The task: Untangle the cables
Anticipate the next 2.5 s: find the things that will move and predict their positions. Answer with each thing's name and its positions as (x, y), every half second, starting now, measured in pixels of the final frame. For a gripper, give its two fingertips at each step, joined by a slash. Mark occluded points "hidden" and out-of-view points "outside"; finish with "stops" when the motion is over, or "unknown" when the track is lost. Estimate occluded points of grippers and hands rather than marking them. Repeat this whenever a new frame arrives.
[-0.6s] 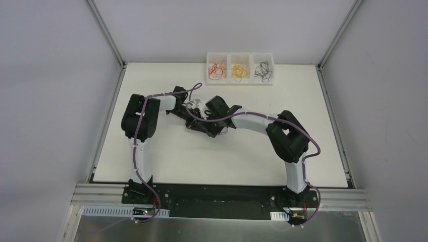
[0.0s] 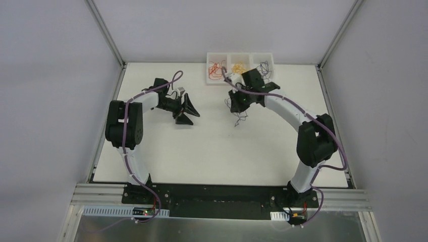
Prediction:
thin black cable: (237, 113) (265, 53) (264, 59) (263, 66) (263, 68) (263, 70)
robot's left gripper: (194, 122)/(200, 115) (190, 119)/(198, 113) (186, 123)/(196, 118) (185, 124)/(194, 119) (177, 90)/(191, 87) (166, 94)/(183, 94)
robot's right gripper: (231, 111)/(231, 111) (260, 49)/(260, 49) (260, 53)/(260, 53) (256, 52)/(267, 53) (264, 44)/(281, 44) (281, 104)/(296, 111)

